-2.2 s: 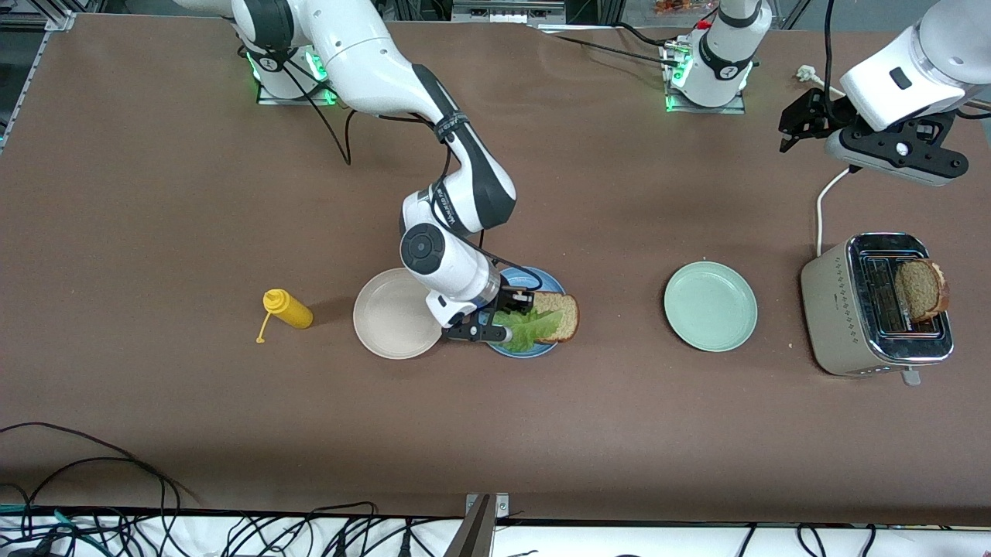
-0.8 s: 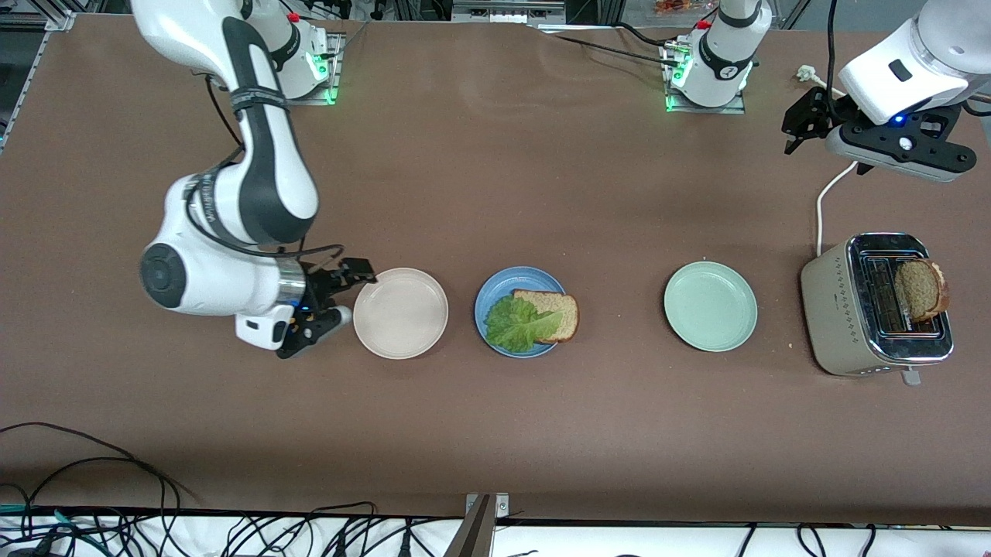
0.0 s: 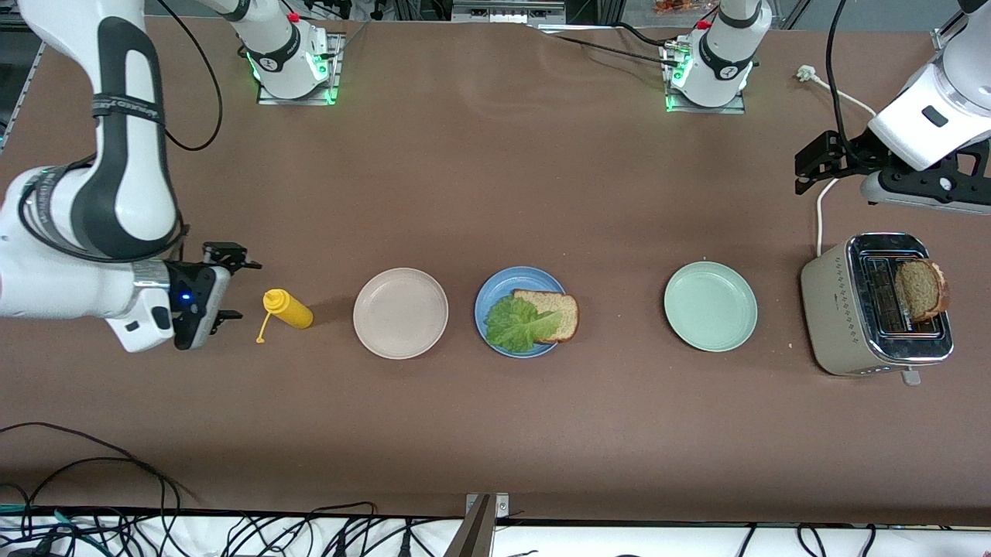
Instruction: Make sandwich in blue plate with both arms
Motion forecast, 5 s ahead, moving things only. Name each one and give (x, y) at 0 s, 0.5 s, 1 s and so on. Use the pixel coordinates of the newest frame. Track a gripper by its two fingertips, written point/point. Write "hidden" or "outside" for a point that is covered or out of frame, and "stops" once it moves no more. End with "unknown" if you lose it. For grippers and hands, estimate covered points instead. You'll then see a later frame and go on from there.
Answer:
yellow mustard bottle: (288, 309) (288, 309) (288, 309) (288, 309) (288, 309) (288, 309) (288, 309) (291, 312) (299, 319) (312, 320) (333, 315)
robot's left gripper: (800, 188)/(867, 198) (799, 187)/(866, 198) (800, 187)/(867, 198) (801, 185)/(867, 195) (800, 182)/(866, 193) (804, 182)/(870, 193) (804, 182)/(870, 193) (828, 186)/(894, 195) stops
robot's right gripper: (236, 312)/(254, 267) (207, 310)/(217, 262) (223, 311)/(226, 264) (250, 321)/(249, 276) (266, 329)/(265, 286) (281, 333)/(279, 292) (292, 334)/(290, 294) (306, 329)/(305, 305) (313, 330)/(312, 315) (318, 325)/(319, 317) (328, 314)/(329, 306)

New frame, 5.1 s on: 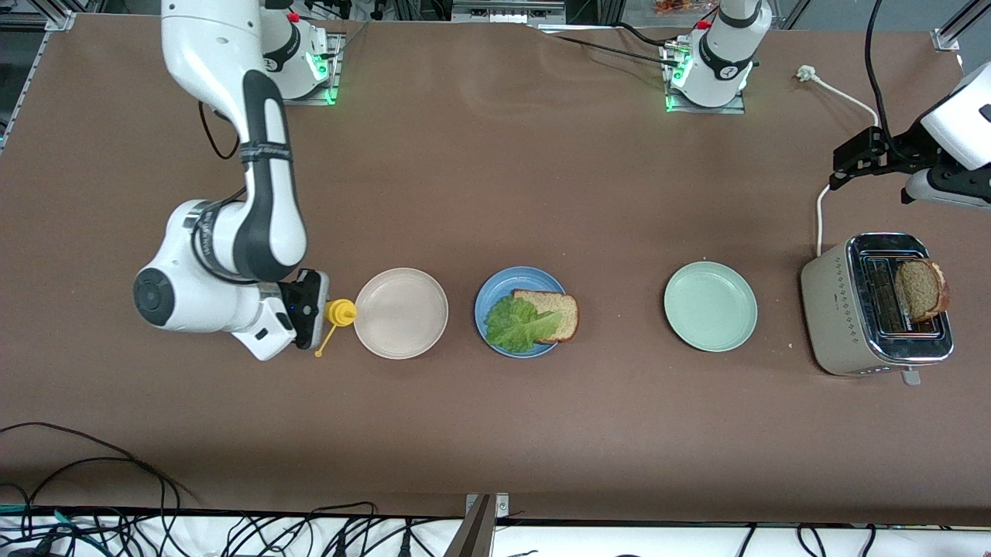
yellow mustard bottle: (336, 314) (366, 304) (396, 283) (409, 270) (419, 276) (428, 283) (429, 284) (430, 285) (420, 289) (395, 300) (365, 312)
robot's right gripper: (330, 312)/(331, 304) (345, 301)/(348, 293) (382, 278)/(385, 271) (407, 267)/(411, 260) (402, 280)/(405, 274) (404, 287)/(406, 281) (404, 288)/(406, 282) (404, 288)/(406, 282) (402, 293)/(405, 287) (385, 296)/(389, 289) (360, 303)/(364, 296)

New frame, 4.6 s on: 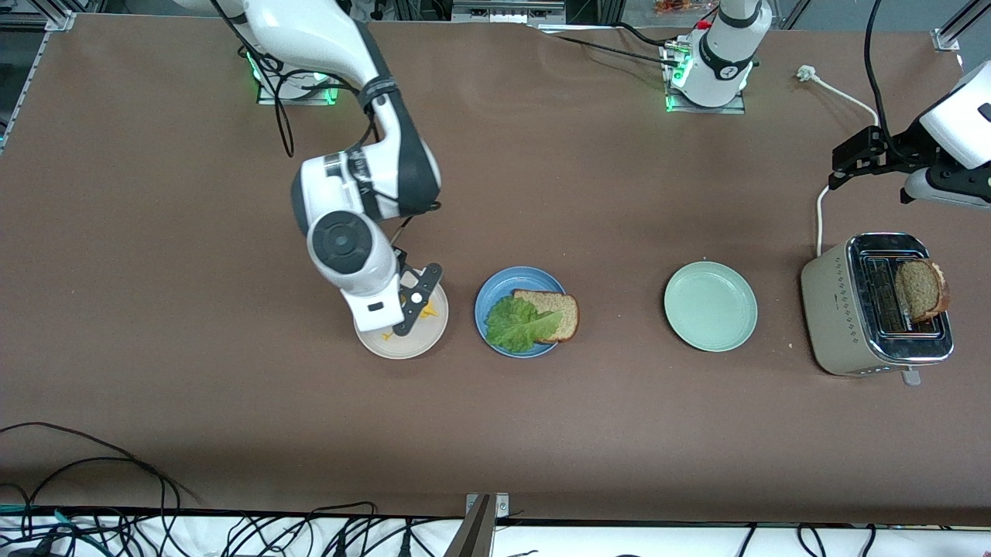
yellow mustard bottle: (395, 303) (357, 315) (318, 325) (309, 323) (304, 320) (305, 317) (307, 314) (304, 308) stops
robot's right gripper: (383, 295)/(388, 288) (351, 307)/(354, 300) (322, 316)/(324, 308) (314, 315)/(314, 308) (315, 316)/(315, 309) (322, 317)/(321, 311) (319, 327)/(317, 304) (299, 339)/(296, 299) (267, 340)/(264, 300) (225, 344)/(229, 301) (200, 332)/(217, 289)

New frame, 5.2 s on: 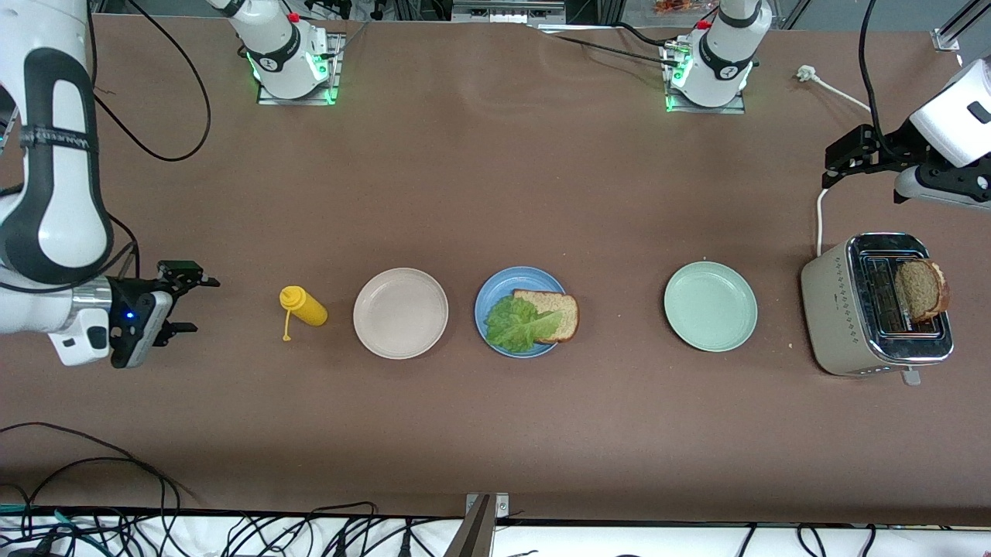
toasted bread slice: (920, 291) (920, 291) (920, 291) (920, 291) (920, 291) (920, 291) (920, 291) (920, 291) (920, 291) (924, 285) (890, 278)
robot's left gripper: (826, 182)/(892, 196) (829, 180)/(894, 193) (830, 178)/(896, 191) (831, 173)/(895, 186) (878, 185)/(941, 189) (930, 241)/(986, 239) (913, 286)/(963, 292) (912, 284)/(940, 287) (918, 284)/(925, 285) (933, 274)/(939, 275) (913, 258)/(920, 260)
robot's right gripper: (193, 325)/(214, 284) (176, 303)/(212, 268) (154, 268)/(205, 244) (120, 227)/(181, 212) (87, 215)/(150, 204) (75, 209)/(139, 199) (61, 208)/(127, 199) stops

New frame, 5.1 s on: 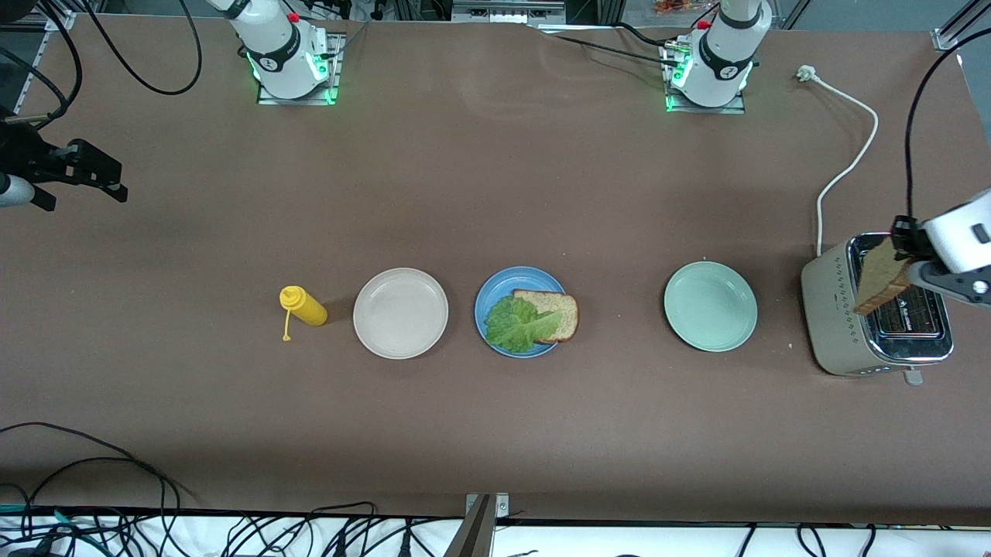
toasted bread slice: (884, 277) (765, 273) (652, 268) (575, 288) (540, 307) (528, 313) (531, 315) stops
robot's left gripper: (900, 255)/(907, 257) (790, 251)/(795, 255) (658, 243)/(662, 247) (587, 280)/(590, 282) (552, 297)/(555, 299) (542, 307)/(546, 309) (538, 307)/(561, 320) (557, 297)/(589, 313) (610, 295)/(653, 314) (679, 274)/(734, 293) (748, 218)/(809, 233)

